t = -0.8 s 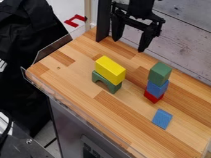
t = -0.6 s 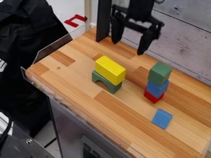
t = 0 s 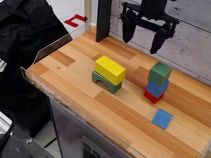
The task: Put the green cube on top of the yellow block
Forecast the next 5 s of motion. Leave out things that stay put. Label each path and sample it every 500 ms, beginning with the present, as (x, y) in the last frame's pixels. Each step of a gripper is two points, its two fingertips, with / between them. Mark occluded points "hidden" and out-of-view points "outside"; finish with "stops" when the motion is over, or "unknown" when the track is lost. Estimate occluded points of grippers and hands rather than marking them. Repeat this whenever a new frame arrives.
green cube: (160, 74) (160, 74) (160, 74) (160, 74) (160, 74) (158, 72) (156, 61) (127, 59) (95, 59) (105, 51) (111, 53)
black robot gripper: (126, 43)/(152, 53) (141, 49)/(169, 62) (147, 58)/(175, 72) (145, 67)/(174, 81) (142, 75)/(169, 87) (144, 73)/(165, 83) (144, 63)/(162, 72) (116, 60)/(132, 70) (85, 63)/(101, 70) (94, 53)/(111, 60) (100, 55)/(116, 63)

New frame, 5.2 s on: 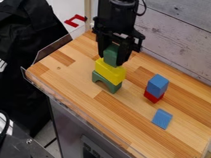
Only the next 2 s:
green cube: (113, 55) (111, 60) stops
black robot gripper: (102, 57)/(118, 66) (100, 62)/(116, 70) (98, 63)/(116, 71) (110, 57)/(134, 68) (123, 51)/(151, 64)

